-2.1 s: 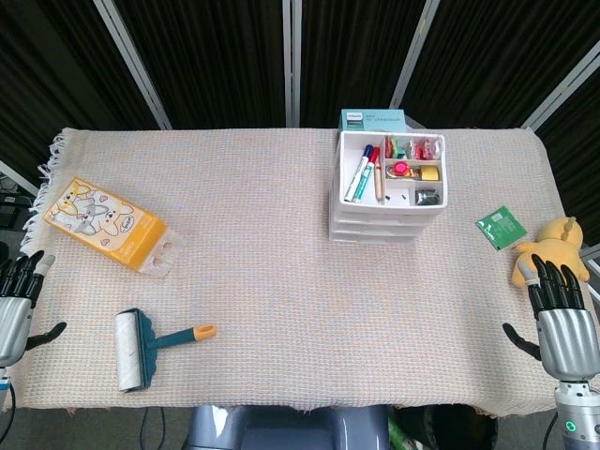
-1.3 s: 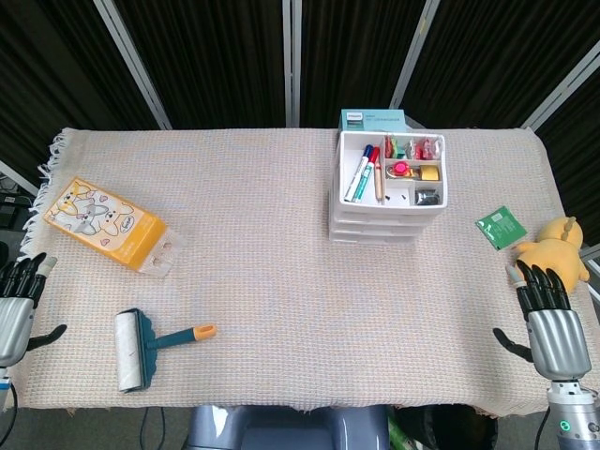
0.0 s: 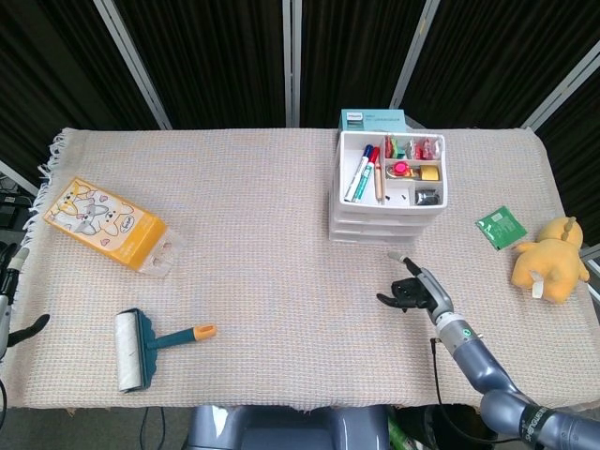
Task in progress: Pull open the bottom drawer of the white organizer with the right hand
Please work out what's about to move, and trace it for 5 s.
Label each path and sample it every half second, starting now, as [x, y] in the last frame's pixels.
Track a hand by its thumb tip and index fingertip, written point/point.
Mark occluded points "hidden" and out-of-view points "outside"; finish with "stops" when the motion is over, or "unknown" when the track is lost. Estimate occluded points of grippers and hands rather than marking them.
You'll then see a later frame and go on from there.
clear plastic drawer: [374, 222] [374, 222] [374, 222] [374, 222] [374, 222] [374, 222] [373, 222] [373, 223] [376, 230] [378, 239] [378, 239]
left robot hand: [48, 316]/[26, 249] [49, 315]/[28, 248] [48, 313]/[25, 246] [47, 312]/[24, 244] [47, 311]/[25, 244] [48, 312]/[27, 245] [51, 313]/[33, 246] [55, 313]/[39, 247] [61, 315]/[48, 248] stops
right robot hand: [378, 295]/[389, 254] [365, 284]/[372, 251] [358, 274]/[363, 247] [358, 266]/[362, 244] [359, 261]/[362, 242] [361, 256]/[362, 240] [362, 252]/[361, 239] [363, 252]/[362, 240] [368, 262]/[366, 248] [371, 278]/[371, 259] [376, 293]/[382, 265]

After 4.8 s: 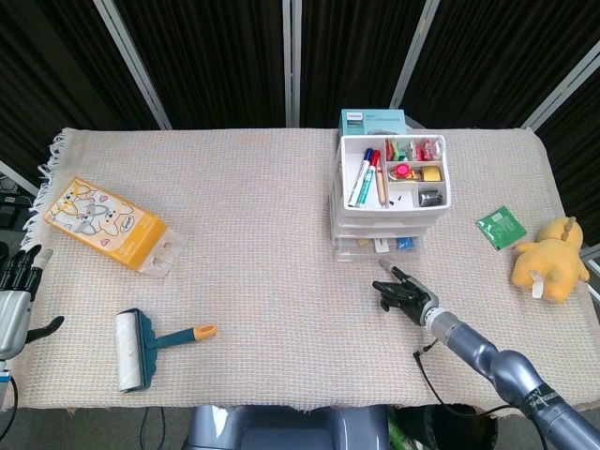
clear plastic drawer: [378, 239] [378, 239] [378, 239] [378, 239] [377, 240] [378, 247] [378, 256] [379, 262] stops
small yellow eraser: [362, 239] [362, 239] [362, 239] [362, 239] [361, 240] [361, 246] [361, 256] [362, 263] stops
right robot hand: [374, 284]/[380, 261] [380, 307]/[386, 271] [393, 303]/[399, 259] [397, 286]/[403, 242] [385, 285]/[389, 251] [381, 288]/[386, 262] [383, 300]/[387, 273] [384, 309]/[388, 280] [384, 316]/[388, 283] [383, 322]/[384, 275] [380, 300]/[379, 259]

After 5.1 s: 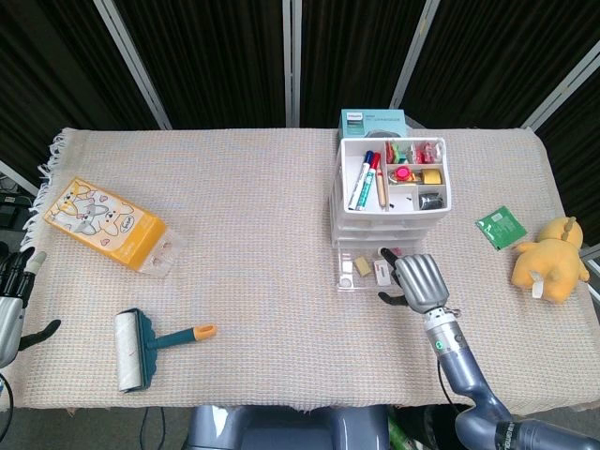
left robot hand: [59, 321]/[44, 252] [59, 320]/[44, 252] [60, 320]/[46, 251] [61, 319]/[48, 250] [63, 318]/[50, 249] [64, 318]/[52, 250] stops
right robot hand: [380, 294]/[378, 255] [375, 285]/[363, 254] [369, 280]/[358, 253] [368, 278]/[358, 254] [366, 275]/[357, 255] [365, 272]/[357, 254] [367, 272]/[358, 253] [367, 272]/[358, 254] [366, 274]/[359, 255] [368, 278]/[362, 257] [371, 278]/[365, 256]

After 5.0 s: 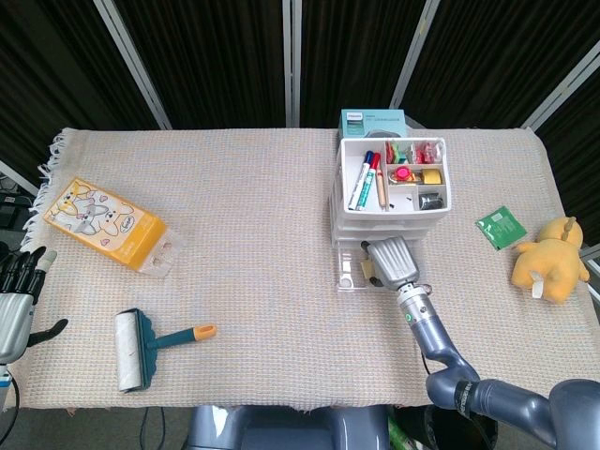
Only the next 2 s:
small yellow eraser: [369, 268] [380, 259] [432, 256] [479, 283] hidden
right robot hand: [371, 278]/[365, 256] [380, 270]/[377, 247] [431, 268]/[432, 244] [471, 275]/[473, 240] [476, 277]/[485, 224]

